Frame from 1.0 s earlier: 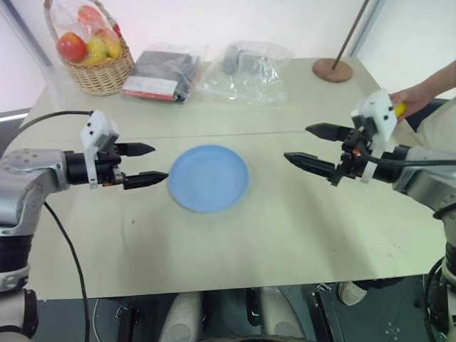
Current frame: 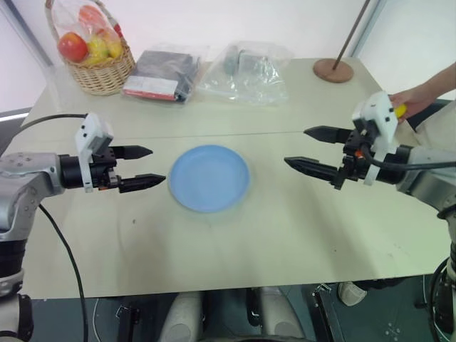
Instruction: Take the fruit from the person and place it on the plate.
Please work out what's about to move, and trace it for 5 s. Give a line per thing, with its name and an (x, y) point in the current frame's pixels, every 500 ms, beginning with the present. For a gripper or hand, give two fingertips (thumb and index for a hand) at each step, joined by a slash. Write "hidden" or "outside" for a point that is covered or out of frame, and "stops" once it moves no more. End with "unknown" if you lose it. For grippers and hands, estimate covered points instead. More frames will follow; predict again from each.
yellow-green mango: (387, 115) (373, 90) (116, 3) (93, 27) (98, 27) (98, 30) (96, 33) (96, 33) (129, 69) (180, 119) (206, 158)
left gripper: (153, 152)/(167, 177) (153, 152)/(167, 177) (151, 129)/(168, 153) (109, 102)/(134, 113) (78, 66)/(110, 71) (85, 48)/(119, 51) (87, 36)/(120, 38) (98, 40)/(125, 44) (130, 75)/(151, 87) (178, 122)/(192, 139) (203, 154)/(211, 174)
right gripper: (304, 132)/(284, 159) (304, 130)/(284, 158) (304, 130)/(284, 158) (302, 130)/(282, 157) (284, 87)/(261, 115) (256, 85)/(236, 115) (256, 87)/(235, 116) (256, 87)/(236, 117) (269, 97)/(249, 128) (286, 123)/(268, 152) (294, 137)/(274, 167)
human hand: (389, 105)/(383, 108) (372, 80)/(376, 85) outside (95, 4)/(116, 13) (98, 3)/(119, 11) (100, 9)/(118, 16) (99, 12)/(117, 18) (98, 12)/(116, 16) (220, 31)/(223, 38) (370, 102)/(361, 102) (394, 126)/(386, 120)

